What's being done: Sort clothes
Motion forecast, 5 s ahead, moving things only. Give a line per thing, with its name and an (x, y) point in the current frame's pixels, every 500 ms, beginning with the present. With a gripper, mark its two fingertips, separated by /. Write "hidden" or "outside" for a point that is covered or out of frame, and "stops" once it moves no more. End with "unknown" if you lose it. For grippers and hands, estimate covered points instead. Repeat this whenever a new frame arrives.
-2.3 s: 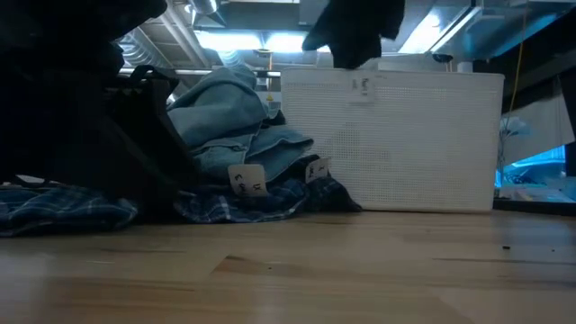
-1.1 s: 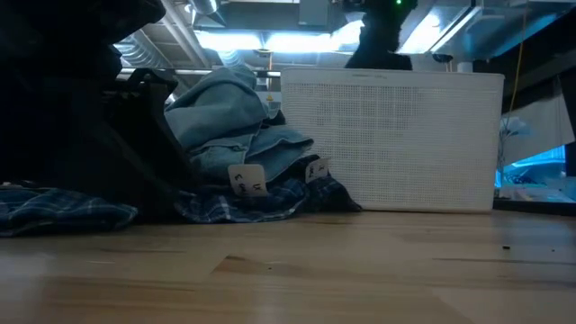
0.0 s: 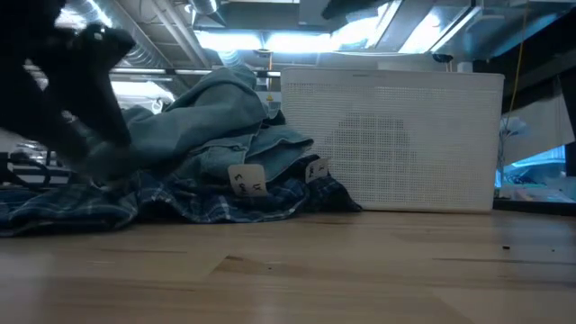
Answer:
light blue jeans: (198, 135) (191, 135) (184, 135) (184, 135) (186, 136) (191, 135) (196, 130) (195, 126) (192, 131) (187, 137) (188, 122)
robot's left gripper: (130, 150)/(90, 163) (151, 9)/outside (150, 65)/(152, 67) (173, 142)/(169, 145) (189, 165)/(184, 165) (182, 171)/(178, 171) (194, 160)/(190, 159) (193, 161)/(190, 160) (193, 162)/(190, 160) (198, 153)/(193, 149) (193, 155)/(188, 150)
robot's right gripper: (337, 15)/(326, 18) (307, 117)/(291, 96) (270, 168)/(255, 130) (248, 168)/(233, 128) (236, 174)/(220, 136) (270, 157)/(250, 123) (248, 121)/(226, 84) (237, 99)/(213, 55) (227, 119)/(204, 83) (202, 138)/(180, 103) (197, 129)/(195, 126)

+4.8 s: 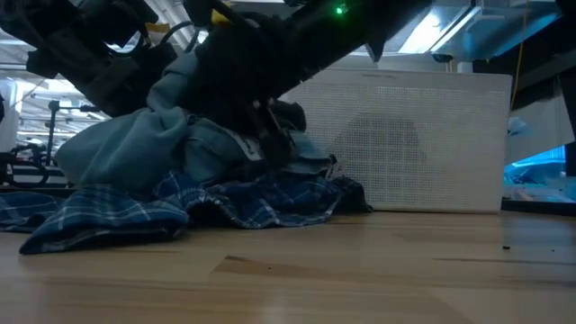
light blue jeans: (182, 139) (197, 98) (214, 93) (233, 97) (251, 101) (256, 111) (256, 112) (256, 112) (260, 112) (280, 84) (299, 64)
robot's left gripper: (197, 153)/(190, 148) (173, 135)/(168, 128) (161, 86)/(161, 77) (155, 91)/(156, 84) (154, 94)/(154, 87) (154, 96)/(154, 88) (162, 92)/(158, 83) (181, 98)/(182, 86) (196, 140)/(196, 131) (225, 70)/(225, 69) outside
robot's right gripper: (195, 141)/(183, 120) (200, 53)/(198, 50) outside outside (366, 27)/(366, 25) (373, 78)/(374, 72) (376, 29)/(376, 19) (382, 12)/(382, 1) (384, 18)/(382, 5) (380, 3)/outside outside

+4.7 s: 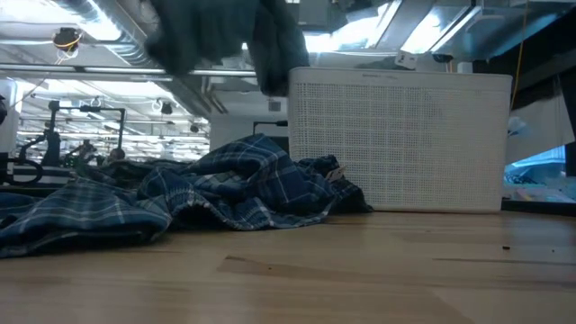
light blue jeans: (291, 65) (304, 63) (313, 66) (343, 75) (372, 92) (381, 118) (383, 122) (383, 127) (383, 134) stops
robot's left gripper: (233, 13)/(233, 13) outside outside (264, 24)/(264, 22) (224, 87)/(229, 82) (198, 122)/(201, 119) (197, 124)/(198, 118) (192, 125)/(193, 118) (174, 153)/(173, 150) (177, 170)/(177, 167) (171, 190)/(171, 185)
robot's right gripper: outside outside (294, 7)/outside (321, 10)/(321, 9) (414, 22)/(414, 21) (437, 104)/(437, 98) (417, 44)/(422, 40) (401, 22)/(403, 22) outside outside (417, 58)/(383, 41)

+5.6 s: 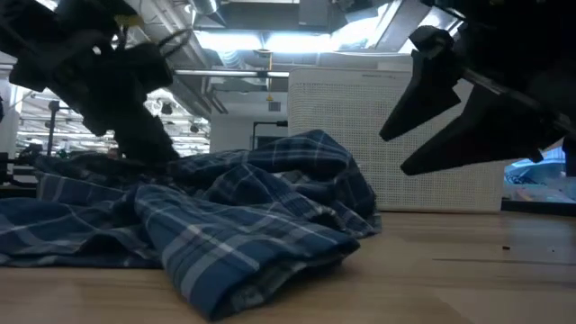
blue plaid pants: (203, 216) (203, 216) (203, 216) (200, 215) (187, 212) (192, 221) (197, 225) (209, 191) (224, 149) (244, 108) (289, 71)
robot's left gripper: (177, 164)/(167, 150) (154, 138)/(141, 137) (108, 190)/(102, 197) (167, 214)/(158, 217) (221, 159)/(209, 147) (227, 147)/(214, 133) (216, 168)/(203, 158) (194, 172)/(180, 159) (178, 104)/(163, 84) (162, 116)/(150, 101) (162, 116)/(150, 101)
robot's right gripper: (407, 172)/(382, 136) (393, 139)/(375, 114) (371, 212)/(364, 190) (291, 203)/(287, 173) (241, 140)/(239, 106) (216, 165)/(212, 126) (213, 170)/(212, 165) (248, 90)/(247, 87) outside outside outside

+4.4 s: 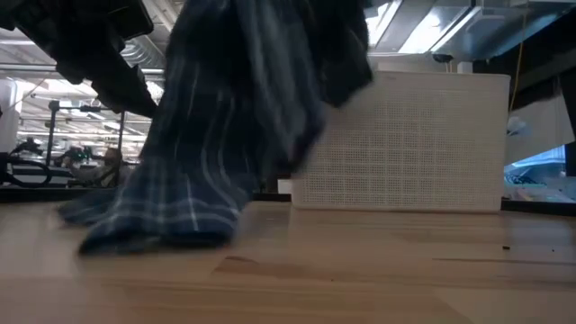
blue plaid pants: (235, 115) (280, 79) (326, 42) (371, 22) (397, 38) (383, 84) (387, 115) (391, 117) stops
robot's left gripper: (161, 116)/(149, 101) (162, 116)/(150, 101) (172, 114)/(162, 105) (173, 114)/(164, 106) (179, 111)/(173, 106) (179, 111)/(174, 106) (176, 117)/(171, 110) (173, 133)/(167, 129) (180, 122)/(174, 118) (184, 69)/(178, 63) (150, 51)/(149, 50)
robot's right gripper: outside outside outside outside outside (372, 51)/(372, 50) (364, 149)/(364, 148) (366, 125)/(365, 120) (374, 31)/(367, 31) outside (445, 0)/(427, 4)

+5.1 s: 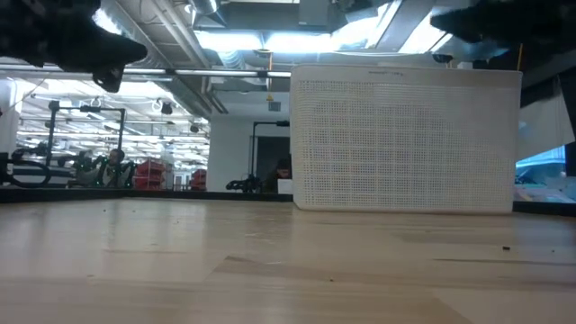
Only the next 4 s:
robot's left gripper: (148, 55)/(148, 54) (145, 62)/(145, 62) (152, 74)/(152, 73) (143, 78)/(143, 78) (146, 81)/(146, 81) stops
robot's right gripper: (450, 12)/(431, 15) (462, 70)/(461, 70) (450, 67)/(449, 66) (455, 77)/(454, 77) (457, 102)/(454, 101) stops

